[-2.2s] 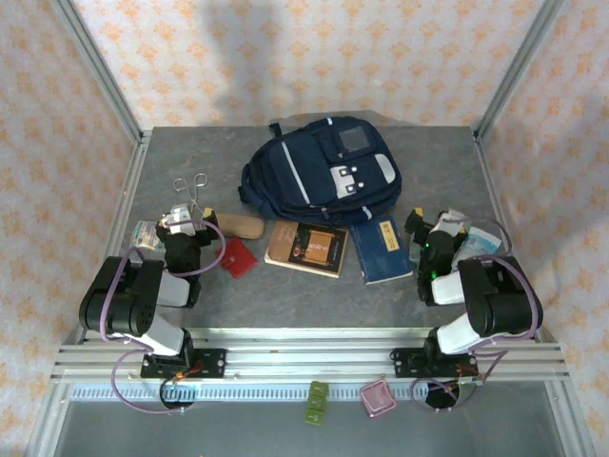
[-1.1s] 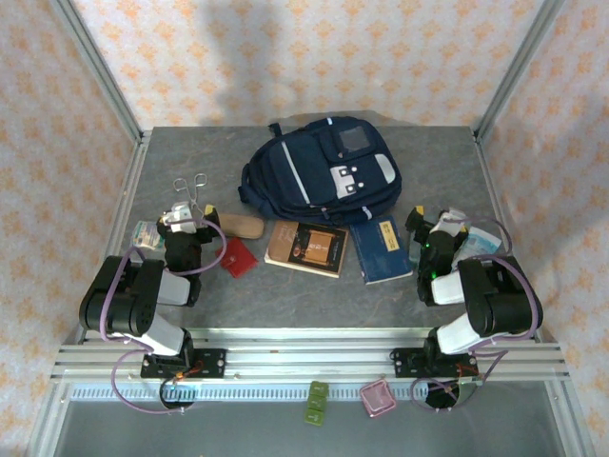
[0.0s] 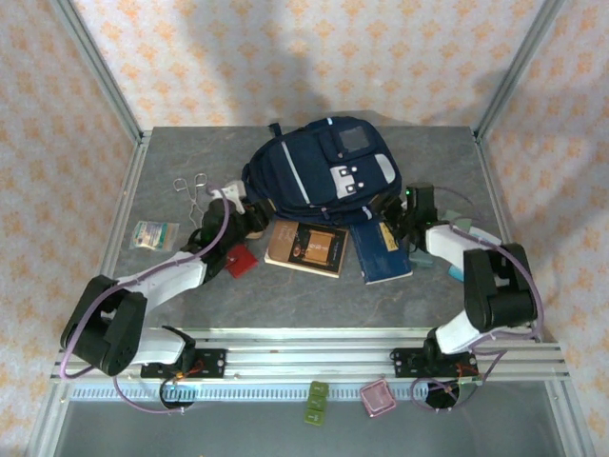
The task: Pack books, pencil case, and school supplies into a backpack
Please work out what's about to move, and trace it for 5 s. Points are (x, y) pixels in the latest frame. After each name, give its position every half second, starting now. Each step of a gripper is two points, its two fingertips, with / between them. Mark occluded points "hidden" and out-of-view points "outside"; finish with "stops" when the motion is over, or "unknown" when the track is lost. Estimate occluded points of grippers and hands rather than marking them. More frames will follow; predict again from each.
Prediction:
navy blue backpack: (322, 171) (322, 171) (322, 164) (323, 162) (324, 162) (324, 162) (324, 162) stops
left gripper: (257, 197)/(273, 208) (288, 213)/(296, 227) (299, 210)/(304, 225) (324, 216)/(327, 227) (343, 207)/(342, 219) (344, 199)/(343, 210) (337, 201)/(338, 210) (338, 201)/(338, 210) (343, 198)/(342, 207) stops
right gripper: (371, 203)/(385, 229) (364, 208)/(375, 221) (366, 179)/(372, 186) (366, 170)/(371, 177) (366, 168)/(370, 175) (365, 167)/(370, 174) stops

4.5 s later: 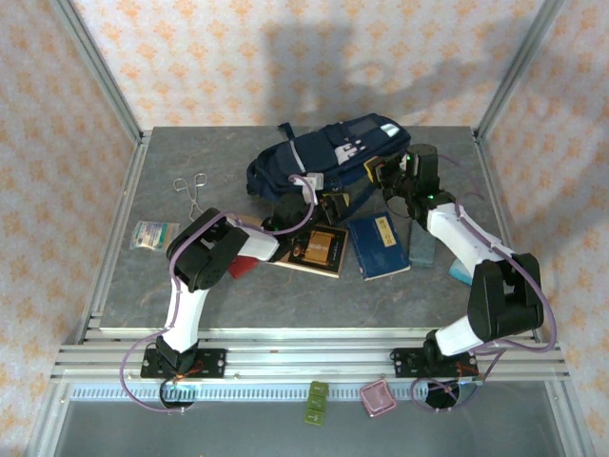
navy blue backpack: (328, 159) (328, 159) (328, 159) (327, 159) (330, 162) (338, 168) (344, 171) (348, 172) (346, 172) (352, 174) (345, 168)
left gripper: (348, 195)/(346, 204) (345, 194)/(344, 203) (342, 194)/(342, 202) (337, 195)/(338, 203) (322, 198)/(323, 207) (312, 204)/(313, 211) (316, 207)/(317, 213) (324, 214)/(325, 219) (324, 217)/(325, 222) (305, 211)/(306, 217) (309, 217)/(309, 228)
right gripper: (366, 163)/(371, 169) (366, 163)/(371, 169) (366, 163)/(370, 169) (364, 163)/(369, 170) (370, 172)/(375, 178) (385, 179)/(389, 186) (386, 184)/(395, 203) (355, 204)/(364, 228) (341, 208)/(347, 220) (353, 208)/(358, 216) (355, 190)/(360, 198)

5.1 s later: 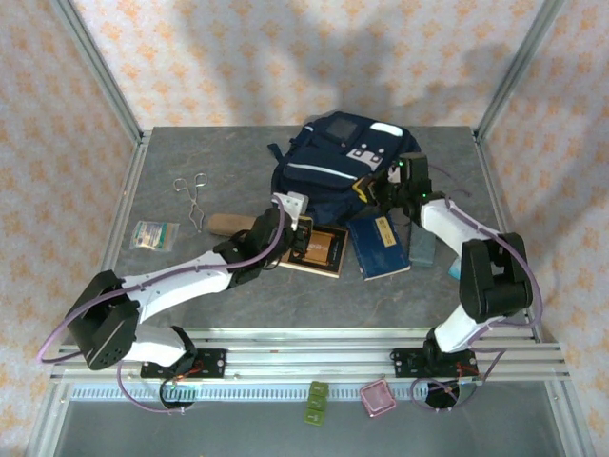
navy blue backpack: (343, 167) (348, 172) (350, 174) (350, 174) (350, 174) (349, 174) (343, 174) (328, 171) (331, 175) stops
left gripper: (311, 219)/(310, 231) (308, 209)/(310, 223) (319, 214)/(320, 221) (335, 209)/(334, 222) (334, 216)/(333, 223) (328, 217)/(328, 223) (322, 215)/(322, 221) (326, 216)/(326, 222) (330, 216)/(330, 222) (323, 221)/(323, 227) (304, 214)/(304, 220)
right gripper: (354, 186)/(360, 193) (368, 190)/(379, 209) (359, 204)/(371, 228) (357, 215)/(362, 225) (356, 216)/(361, 225) (354, 215)/(359, 223) (353, 211)/(357, 219) (355, 200)/(361, 208) (360, 208)/(365, 215) (361, 210)/(365, 218) (359, 206)/(364, 213)

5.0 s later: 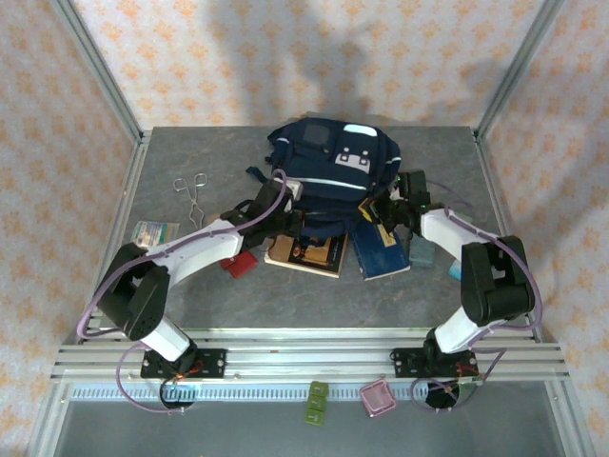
navy blue backpack: (333, 174) (324, 175) (316, 175) (317, 175) (318, 175) (319, 175) (320, 174) (319, 172) (322, 172) (327, 173) (326, 175)
left gripper: (304, 214)/(304, 220) (321, 218)/(321, 224) (332, 220)/(332, 226) (317, 217)/(318, 223) (303, 214)/(304, 219) (292, 211)/(293, 216) (285, 207)/(286, 212) (278, 203)/(279, 208) (271, 195)/(271, 207) (273, 182)/(270, 201) (292, 173)/(287, 189)
right gripper: (359, 206)/(364, 213) (365, 200)/(375, 214) (369, 196)/(382, 215) (363, 203)/(373, 216) (357, 209)/(364, 218) (356, 210)/(361, 217) (357, 207)/(362, 215) (358, 201)/(363, 209) (367, 196)/(372, 203) (378, 194)/(382, 200) (378, 196)/(383, 202)

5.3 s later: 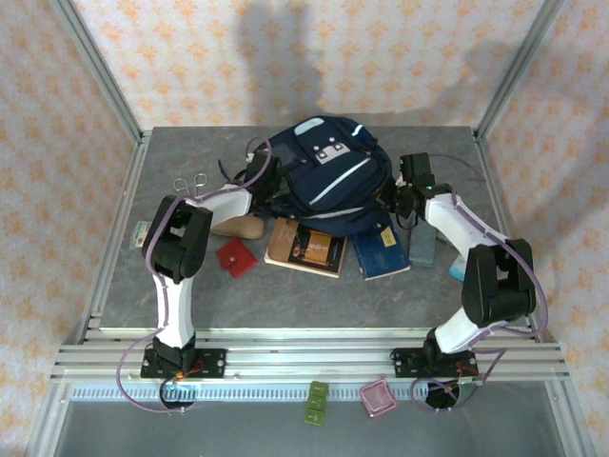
navy blue backpack: (324, 175) (308, 171) (306, 169) stops
brown and black book: (306, 248) (306, 248) (306, 248) (306, 248) (302, 249) (297, 253) (293, 258) (295, 258) (296, 258) (295, 239) (292, 201)
left gripper: (288, 179)/(285, 190) (265, 195)/(263, 205) (275, 227)/(275, 238) (285, 259)/(286, 270) (281, 249)/(280, 262) (279, 248)/(278, 262) (282, 255)/(281, 269) (285, 252)/(283, 270) (285, 255)/(283, 271) (280, 240)/(280, 255) (273, 207)/(276, 221)
right gripper: (376, 196)/(381, 203) (368, 178)/(373, 185) (353, 195)/(358, 207) (337, 211)/(343, 228) (327, 230)/(332, 246) (318, 242)/(322, 256) (316, 243)/(320, 258) (319, 249)/(324, 262) (315, 258)/(321, 269) (311, 249)/(318, 257) (311, 221)/(314, 226)

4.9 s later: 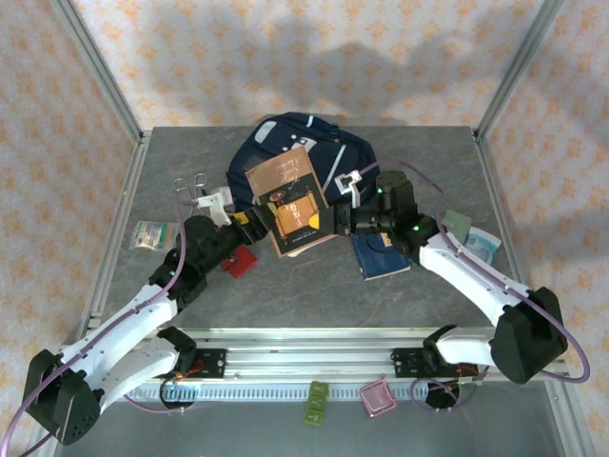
brown and black book: (292, 201) (292, 201) (293, 200) (293, 200) (293, 193) (315, 181) (371, 174) (422, 184) (422, 188) (417, 189) (390, 192)
left gripper: (272, 207)/(276, 221) (274, 209)/(277, 221) (277, 212)/(278, 220) (279, 214)/(279, 220) (280, 207)/(281, 213) (282, 195)/(285, 203) (305, 182)/(308, 192) (357, 176)/(352, 189) (368, 183)/(363, 192) (363, 187)/(359, 192) (344, 165)/(340, 171)
right gripper: (310, 221)/(314, 227) (312, 220)/(315, 225) (313, 219)/(317, 224) (315, 218)/(318, 223) (311, 213)/(314, 218) (325, 206)/(328, 210) (369, 196)/(371, 200) (408, 207)/(410, 211) (407, 210)/(409, 215) (403, 213)/(405, 218) (387, 209)/(390, 214)

